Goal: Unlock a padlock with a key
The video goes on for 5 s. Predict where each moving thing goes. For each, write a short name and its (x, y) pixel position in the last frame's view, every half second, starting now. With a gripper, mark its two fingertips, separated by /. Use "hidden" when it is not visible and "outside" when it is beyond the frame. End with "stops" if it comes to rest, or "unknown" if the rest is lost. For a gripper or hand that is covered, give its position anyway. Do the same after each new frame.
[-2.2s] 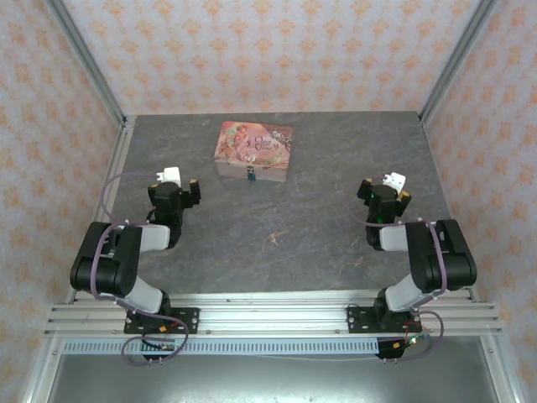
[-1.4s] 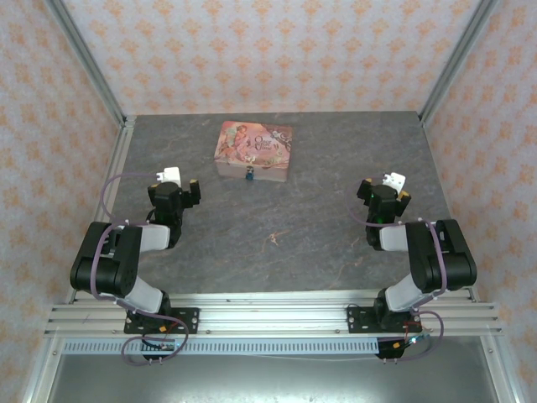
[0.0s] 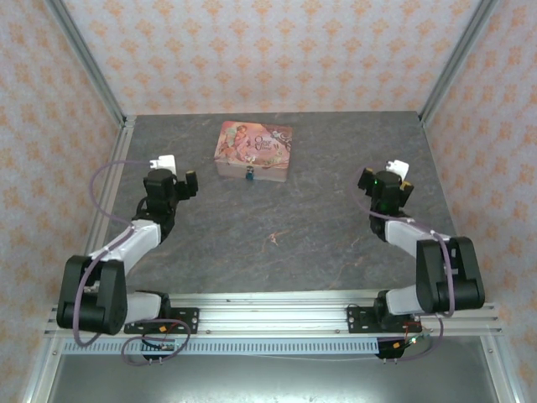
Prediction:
small keys on ring: (273, 238) (273, 238) (273, 238) hidden hidden hidden hidden hidden hidden (273, 229) (256, 210)
robot's left gripper: (161, 173)/(190, 171) (206, 201)/(222, 201) (247, 223)/(260, 224) (265, 227)/(271, 227) (272, 233)/(278, 232) (271, 234)/(277, 234) (272, 236)/(276, 236) (273, 235)/(273, 235) (273, 231)/(273, 231) (270, 220)/(270, 220) (254, 207)/(254, 207)
robot's right gripper: (367, 174)/(398, 179) (344, 188)/(367, 193) (312, 214)/(333, 216) (309, 223)/(329, 224) (310, 226)/(330, 228) (310, 226)/(330, 228) (310, 226)/(330, 228) (308, 226)/(327, 228) (305, 223)/(323, 227) (297, 219)/(308, 222) (278, 209)/(289, 212)

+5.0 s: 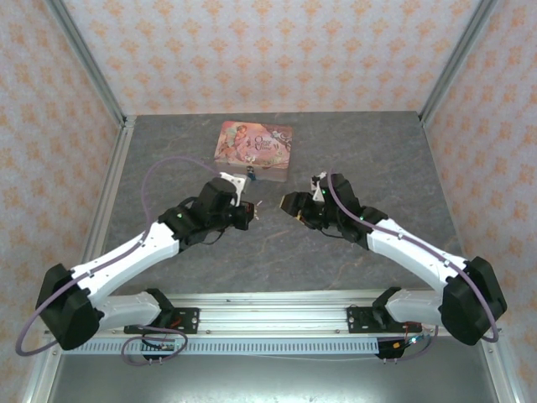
small keys on ring: (256, 210) (250, 216) (253, 217) (255, 215) (259, 210) (263, 205) (263, 203) (260, 201) (258, 201) (250, 197) (222, 181)
robot's left gripper: (254, 207)/(254, 207) (247, 216)/(247, 216) (251, 217)/(251, 217) (252, 217)/(252, 217) (244, 214)/(251, 216) (237, 212)/(249, 219) (256, 202)/(261, 207) (259, 199)/(261, 202) (259, 202)/(259, 202) (251, 200)/(251, 200) (212, 169)/(212, 169)
robot's right gripper: (278, 209)/(289, 212) (257, 211)/(268, 214) (255, 213)/(263, 215) (252, 212)/(255, 213) (255, 211)/(255, 211) (262, 203)/(262, 202) (262, 198)/(262, 198) (261, 195)/(261, 195) (261, 196)/(261, 196) (262, 197)/(268, 190) (284, 161)/(302, 162)

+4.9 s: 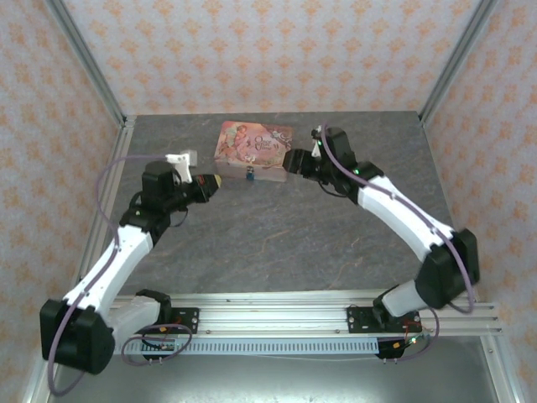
pink illustrated box: (253, 151) (253, 151) (253, 151) (264, 166) (274, 180) stops
small blue padlock: (250, 175) (250, 175) (251, 175) (261, 190) (274, 206) (274, 207) (274, 207) hidden hidden hidden hidden
small keys on ring: (222, 181) hidden hidden hidden hidden hidden (222, 212) (224, 219) (227, 226) stops
robot's left gripper: (219, 177)/(219, 177) (201, 137)/(201, 137) (213, 143)/(213, 143) (224, 155)/(224, 155) (234, 176)/(234, 176) (214, 187)/(214, 187) (219, 211)/(219, 211) (228, 228)/(228, 228) stops
robot's right gripper: (283, 164)/(300, 164) (280, 153)/(297, 157) (275, 147)/(289, 151) (284, 159)/(296, 163) (298, 176)/(313, 180) (301, 197)/(319, 197) (286, 230)/(301, 229) (266, 222)/(278, 220) (264, 214)/(274, 212) stops

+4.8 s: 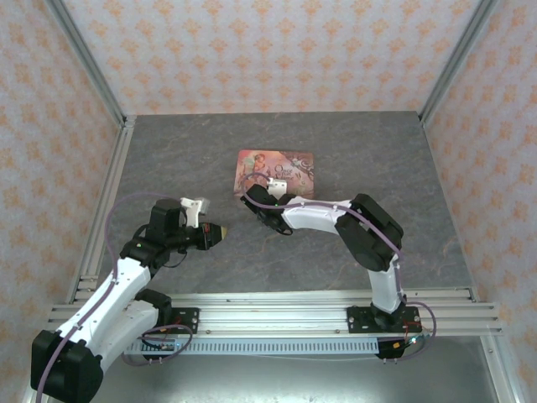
small keys on ring: (228, 230) (228, 229) (232, 227) (245, 223) (255, 214) (262, 206) (265, 202) stops
robot's left gripper: (225, 230)/(225, 230) (225, 230)/(225, 230) (227, 227)/(227, 227) (245, 226)/(245, 226) (254, 214)/(254, 214) (261, 211)/(261, 211) (264, 204)/(265, 204) stops
robot's right gripper: (265, 212)/(276, 211) (269, 209)/(274, 209) (267, 210)/(271, 209) (268, 206)/(271, 206) (265, 205)/(269, 204) (269, 197)/(272, 197) (271, 191)/(274, 192) (270, 193)/(272, 194) stops

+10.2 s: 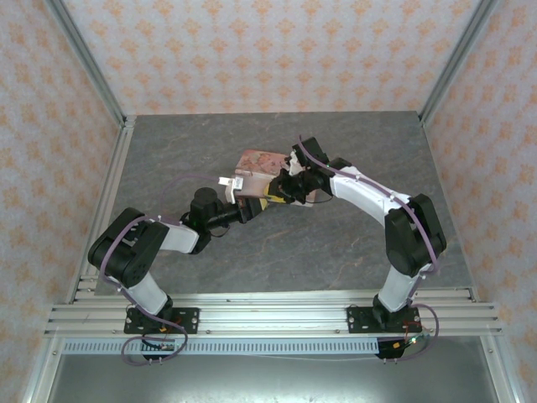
small blue padlock: (269, 197) (268, 198) (267, 204) (266, 209) (265, 212) (264, 214) stops
small keys on ring: (267, 201) (267, 201) (266, 209) (265, 216) (265, 220) (265, 220) (264, 221) stops
robot's left gripper: (267, 200)/(268, 201) (267, 202)/(267, 202) (266, 219)/(266, 219) (266, 221)/(266, 221) (267, 222)/(267, 222) (266, 223)/(267, 223) (266, 223)/(266, 223) (266, 223)/(266, 223) (266, 223)/(266, 223) (263, 221)/(263, 221) (262, 221)/(262, 221)
robot's right gripper: (265, 197)/(268, 198) (265, 198)/(267, 199) (263, 214)/(265, 215) (262, 216)/(264, 216) (266, 217)/(269, 218) (262, 216)/(272, 217) (258, 215)/(270, 217) (255, 213)/(268, 215) (254, 212)/(265, 214) (257, 212)/(261, 213) (257, 212)/(260, 213)

